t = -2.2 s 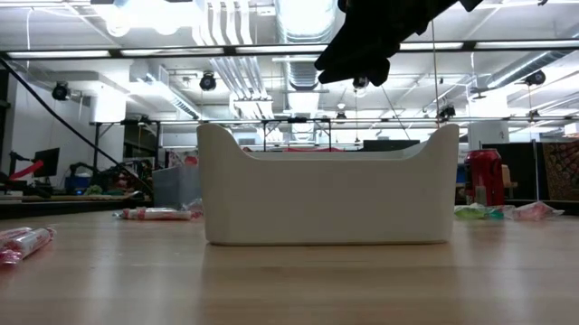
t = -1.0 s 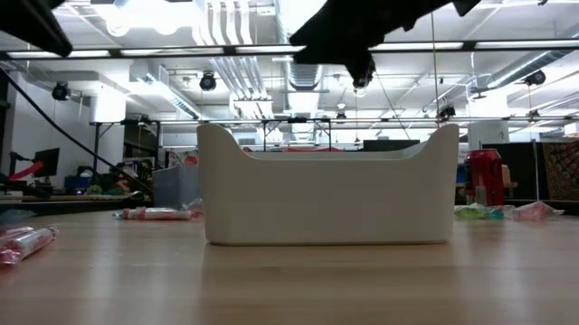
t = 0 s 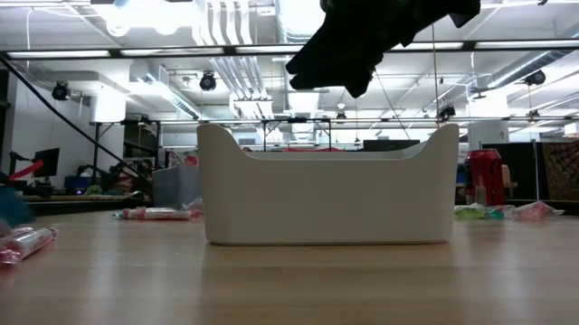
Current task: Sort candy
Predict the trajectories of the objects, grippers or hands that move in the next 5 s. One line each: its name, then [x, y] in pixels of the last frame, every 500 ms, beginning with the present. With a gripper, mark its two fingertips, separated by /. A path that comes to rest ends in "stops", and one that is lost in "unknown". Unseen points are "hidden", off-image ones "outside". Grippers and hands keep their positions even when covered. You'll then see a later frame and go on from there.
blue and white snack bar: [4, 210] [0, 224] hidden [98, 16] [124, 15] [169, 14] [210, 31] [247, 76] [271, 112] [286, 142] [292, 160]
robot's left gripper: outside outside outside [50, 31]/[49, 31] [157, 11]/[156, 11] [190, 10]/[189, 10] [204, 9]/[203, 9] [206, 10]/[205, 9] [189, 10]/[186, 9] outside outside
robot's right gripper: [288, 73]/[292, 86] [288, 71]/[291, 85] [288, 71]/[291, 84] [268, 31]/[269, 45] outside outside/[219, 3] outside/[219, 1] [236, 18]/[236, 19] [298, 123]/[297, 123] [294, 149]/[293, 149] [292, 148]/[292, 147]

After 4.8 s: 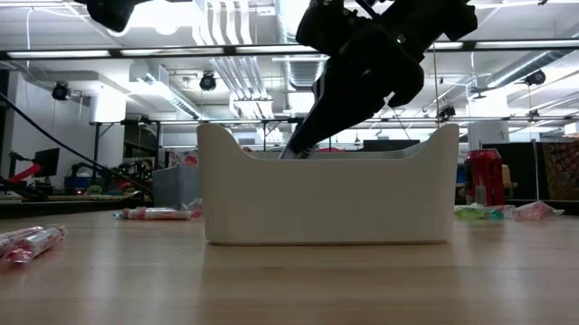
light green wrapped candy: [470, 212] [470, 212] [470, 212] [470, 212] [470, 212] [470, 212] [470, 212] [470, 212] hidden [309, 74] [257, 104]
robot's left gripper: outside outside outside outside outside [182, 0]/outside [183, 11]/[183, 11] [183, 11]/[183, 11] [182, 15]/[182, 14] [180, 14]/[180, 14] outside
robot's right gripper: [294, 150]/[294, 150] [289, 144]/[288, 144] [289, 143]/[288, 144] [313, 126]/[311, 131] [392, 123]/[393, 126] [448, 163]/[455, 157] [468, 207]/[476, 200] [462, 216]/[465, 214] [436, 179]/[436, 179] [313, 73]/[314, 73] [256, 99]/[256, 99]

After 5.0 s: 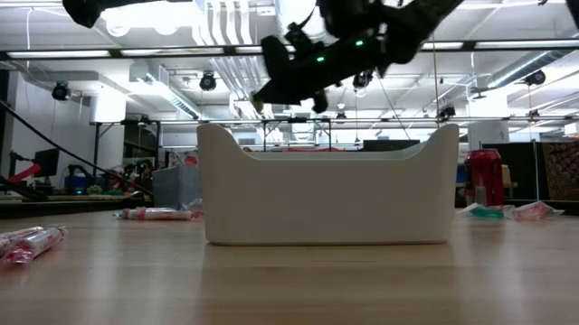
light green wrapped candy: [257, 104] [225, 127] hidden hidden hidden hidden hidden hidden hidden hidden hidden
red and white candy roll: [166, 215] [166, 215] [166, 215] [166, 215] [166, 215] [166, 215] [166, 215] [166, 215] [166, 215] [166, 215] [192, 183]
robot's left gripper: outside outside outside outside [159, 3]/[159, 2] [182, 27]/[182, 27] [174, 147]/[174, 147] [175, 190]/[173, 193] [175, 213]/[173, 218] [173, 217]/[173, 218] [191, 182]/[191, 183]
robot's right gripper: [256, 99]/[256, 99] [227, 124]/[227, 124] [216, 134]/[218, 135] [209, 127]/[219, 131] [236, 47]/[241, 53] outside outside outside/[335, 7] [338, 7]/[339, 18] stops

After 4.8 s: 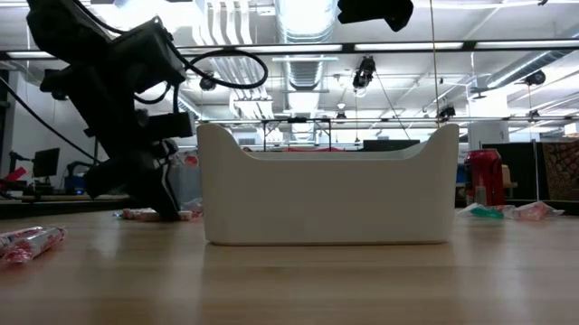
red and white candy roll: [166, 215] [231, 134] [280, 108] hidden hidden hidden hidden hidden hidden hidden hidden
robot's left gripper: [174, 214]/[173, 215] [231, 110]/[231, 110] [294, 102]/[294, 102] [301, 150]/[301, 150] [304, 148]/[306, 151] [298, 108]/[299, 109] [270, 46]/[269, 41] [262, 57]/[260, 52] [263, 53]/[262, 47] [248, 35]/[246, 28] [156, 96]/[152, 89]
robot's right gripper: [339, 10]/[339, 21] [340, 11]/[340, 22] [372, 29]/[371, 40] [412, 37]/[409, 49] [438, 51]/[438, 64] [501, 78]/[502, 93] outside outside outside outside [411, 102]/[411, 102]

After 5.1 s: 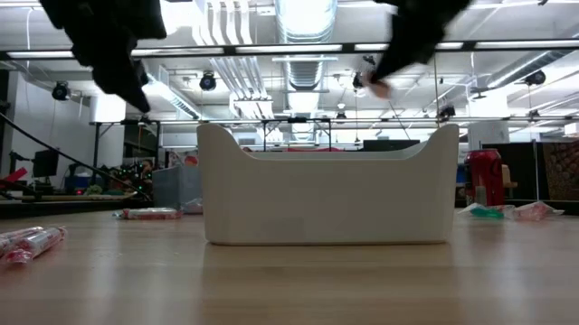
pink wrapped candy: [376, 85] [272, 70] [240, 97] [222, 118] hidden hidden hidden hidden hidden hidden hidden
robot's left gripper: [145, 108]/[142, 102] [110, 105]/[105, 97] [85, 91]/[77, 82] [86, 87]/[77, 77] [92, 87]/[84, 78] [98, 87]/[92, 78] [103, 87]/[97, 79] [130, 122]/[125, 121] [148, 168]/[142, 171] [147, 196]/[143, 201] [148, 212]/[144, 218]
robot's right gripper: [372, 85]/[372, 86] [270, 64]/[271, 64] [240, 91]/[240, 91] [221, 112]/[221, 112] [221, 127]/[222, 127] [218, 131]/[227, 134] [216, 117]/[226, 119] [259, 41]/[264, 46] [278, 1]/[280, 11] [285, 7]/[287, 16] [288, 14]/[290, 22]

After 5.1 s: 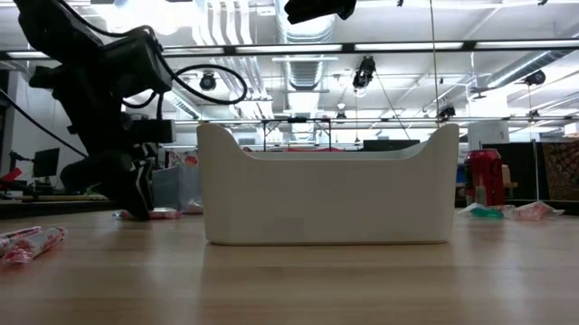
red and white candy roll: [152, 214] [150, 214] [161, 192] [208, 85] [222, 78] [236, 71] [247, 65] [247, 67] hidden hidden hidden
robot's left gripper: [147, 214]/[143, 220] [144, 218]/[144, 218] [158, 192]/[158, 192] [206, 90]/[206, 90] [237, 67]/[237, 66] [251, 62]/[251, 62] [251, 59]/[250, 57] [246, 68]/[245, 64] [195, 120]/[194, 116] [151, 162]/[151, 163] [148, 177]/[149, 184]
robot's right gripper: [287, 14]/[290, 22] [288, 15]/[290, 23] [293, 50]/[295, 57] [262, 50]/[267, 58] [244, 58]/[252, 67] [239, 49]/[247, 59] [240, 48]/[245, 54] [245, 53]/[247, 56] [300, 136]/[302, 136] [314, 155]/[320, 155] [309, 156]/[320, 156]

